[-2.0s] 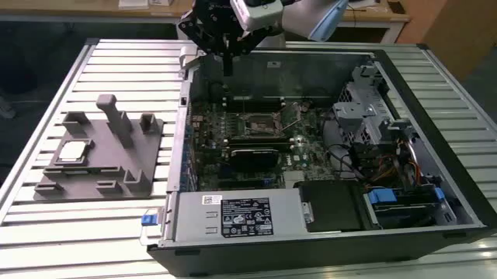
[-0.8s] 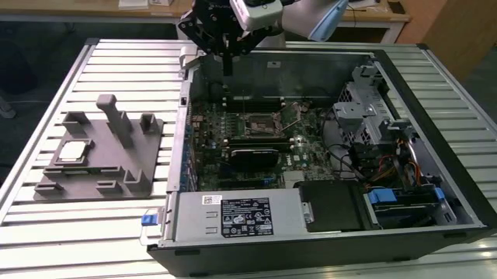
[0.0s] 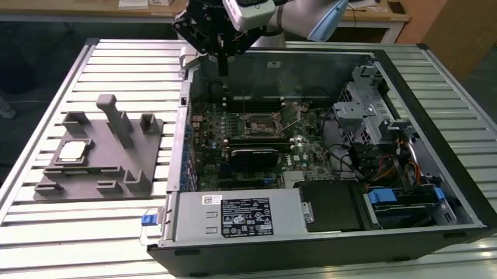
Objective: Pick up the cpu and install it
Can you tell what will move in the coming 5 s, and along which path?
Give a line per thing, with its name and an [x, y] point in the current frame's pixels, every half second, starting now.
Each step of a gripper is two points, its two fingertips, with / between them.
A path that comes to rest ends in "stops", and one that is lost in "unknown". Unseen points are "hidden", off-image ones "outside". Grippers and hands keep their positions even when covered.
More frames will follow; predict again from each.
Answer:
gripper: [226, 81]/[225, 81] [222, 81]/[222, 81] [217, 81]/[217, 81] [211, 81]/[211, 81] [204, 81]/[204, 81] [198, 81]/[198, 81] [192, 81]/[192, 81] [186, 81]/[186, 81] [181, 81]/[181, 81] [177, 81]/[176, 81] [172, 81]/[172, 81]

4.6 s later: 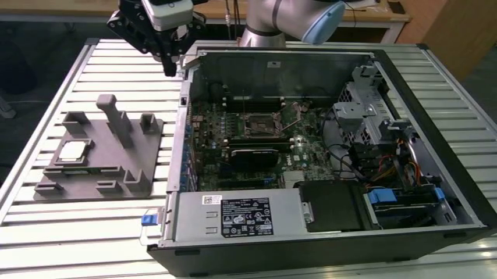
gripper: [176, 81]/[175, 81] [171, 81]/[170, 81] [165, 81]/[164, 81] [159, 82]/[159, 82] [153, 82]/[153, 82] [147, 82]/[147, 82] [141, 82]/[141, 82] [136, 82]/[135, 82] [131, 83]/[130, 83] [126, 84]/[126, 84] [122, 87]/[121, 87]

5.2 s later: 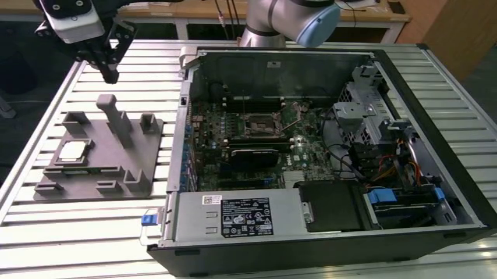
gripper: [119, 88]/[119, 88] [113, 90]/[113, 90] [107, 93]/[107, 93] [104, 97]/[103, 97] [97, 100]/[97, 100] [91, 104]/[91, 104] [86, 108]/[86, 108] [81, 112]/[81, 112] [78, 116]/[77, 116] [76, 119]/[76, 119] [77, 123]/[76, 123]

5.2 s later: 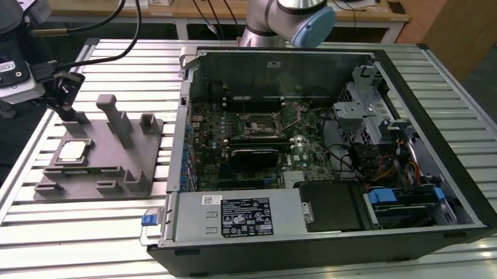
gripper: [76, 123]/[76, 123] [76, 123]/[76, 123] [76, 123]/[76, 123] [75, 124]/[75, 124] [74, 127]/[73, 127] [73, 131]/[73, 131] [71, 135]/[71, 135] [68, 138]/[68, 138] [67, 141]/[67, 141] [69, 144]/[68, 144] [71, 146]/[70, 146]

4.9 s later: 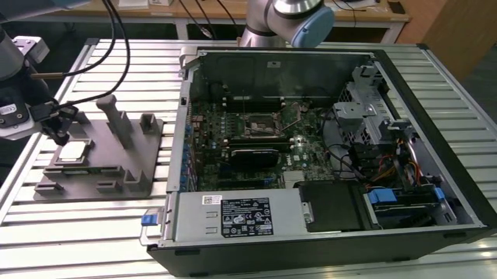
gripper: [70, 146]/[70, 146] [72, 148]/[72, 148] [74, 150]/[74, 150] [75, 151]/[75, 151] [77, 152]/[77, 152] [78, 153]/[78, 153] [78, 153]/[78, 153] [83, 153]/[73, 153] [87, 153]/[69, 153] [90, 152]/[64, 152] [91, 154]/[64, 154]

